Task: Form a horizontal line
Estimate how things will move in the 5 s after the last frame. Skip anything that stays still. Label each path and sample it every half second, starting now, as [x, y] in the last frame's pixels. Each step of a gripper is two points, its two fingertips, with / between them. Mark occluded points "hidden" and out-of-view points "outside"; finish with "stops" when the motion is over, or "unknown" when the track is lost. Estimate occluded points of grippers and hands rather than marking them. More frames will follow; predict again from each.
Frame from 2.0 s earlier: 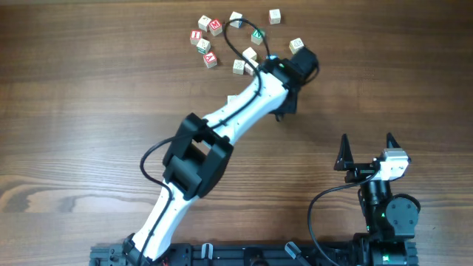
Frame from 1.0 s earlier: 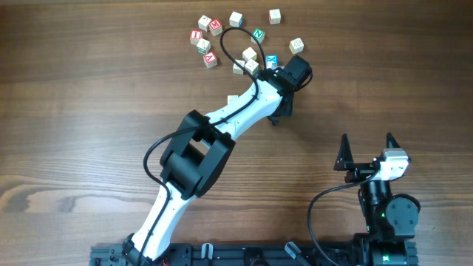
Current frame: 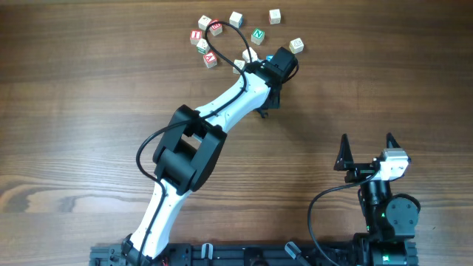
robot's left gripper: [258, 100]/[258, 100] [257, 98]/[257, 98] [253, 95]/[253, 95] [257, 87]/[257, 87] [223, 60]/[223, 60] [228, 75]/[228, 75] [233, 85]/[233, 85] [233, 90]/[233, 90] stops

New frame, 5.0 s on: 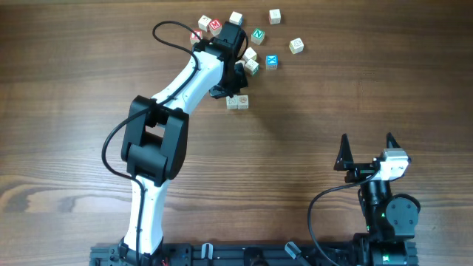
robot's left gripper: [235, 91]/[235, 91] [237, 92]/[237, 92] [236, 93]/[237, 93] [228, 86]/[228, 86] [240, 88]/[241, 88] [241, 90]/[241, 90] [240, 91]/[241, 91] [240, 92]/[240, 92] [241, 90]/[241, 90] [253, 89]/[253, 89] [258, 97]/[258, 97]

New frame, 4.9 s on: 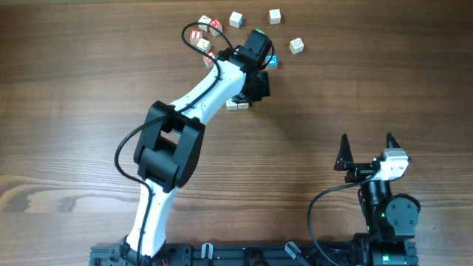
robot's left gripper: [258, 96]/[258, 96] [251, 101]/[252, 101] [258, 100]/[258, 100] [205, 57]/[210, 57] [158, 73]/[174, 66] [164, 75]/[180, 68] [166, 81]/[182, 74] [166, 93]/[185, 85] [166, 96]/[185, 88] [178, 107]/[190, 102] [198, 103]/[199, 103]
robot's right gripper: [345, 135]/[387, 134] [345, 135]/[387, 134] [345, 135]/[387, 134] [339, 136]/[377, 133] [327, 114]/[357, 113] [272, 50]/[301, 45] [256, 53]/[283, 50] [268, 60]/[283, 58] [275, 65]/[283, 65] [278, 81]/[287, 81] [270, 97]/[278, 97]

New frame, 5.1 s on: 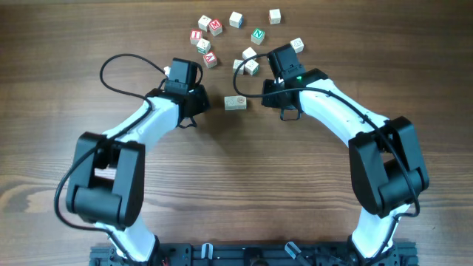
robot's left gripper: [199, 103]/[199, 103] [204, 100]/[204, 100] [206, 100]/[206, 100] [207, 101]/[207, 100] [214, 100]/[214, 99] [219, 100]/[219, 100] [220, 99]/[220, 99] [220, 98]/[220, 98] [221, 97]/[221, 97] stops
robot's right gripper: [269, 96]/[278, 97] [265, 96]/[274, 97] [254, 99]/[267, 100] [268, 100]/[273, 101] [286, 98]/[288, 98] [274, 104]/[275, 104] [266, 98]/[267, 99] [263, 97]/[264, 98] [262, 97]/[263, 97] [260, 96]/[261, 96] [259, 93]/[259, 93]

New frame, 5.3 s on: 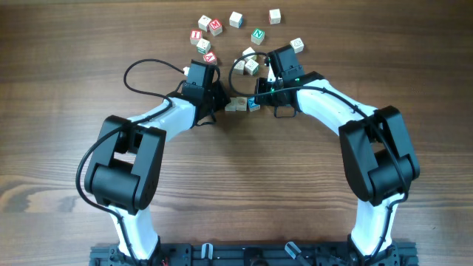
robot's left gripper: [224, 98]/[224, 97] [224, 98]/[225, 98] [224, 98]/[224, 98] [224, 98]/[224, 98] [221, 99]/[221, 99] [195, 95]/[195, 95] [191, 95]/[191, 95] stops
robot's right gripper: [259, 95]/[260, 95] [261, 99]/[262, 99] [262, 103]/[263, 103] [260, 104]/[260, 104] [267, 96]/[267, 96] [255, 75]/[255, 75] [238, 86]/[238, 86] [240, 91]/[240, 91] [241, 93]/[241, 93] [241, 94]/[242, 94] [243, 86]/[243, 86]

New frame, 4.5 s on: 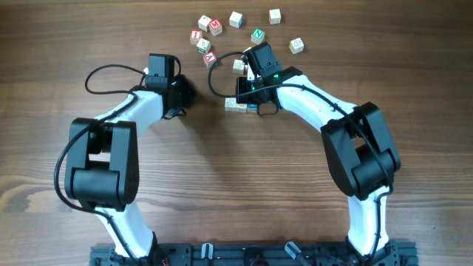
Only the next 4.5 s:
robot's left gripper: [190, 96]/[190, 96] [190, 96]/[190, 96] [185, 97]/[185, 97] [180, 97]/[180, 97] [180, 97]/[180, 97] [180, 97]/[180, 97] [196, 97]/[196, 97] [210, 100]/[210, 100] [214, 102]/[214, 102] [223, 106]/[223, 106]
robot's right gripper: [241, 94]/[242, 94] [243, 86]/[243, 86] [239, 86]/[239, 86] [229, 90]/[230, 90] [230, 93]/[230, 93] [231, 94]/[231, 94] [240, 92]/[240, 92] [254, 91]/[254, 91] [270, 103]/[270, 103] [262, 106]/[262, 106]

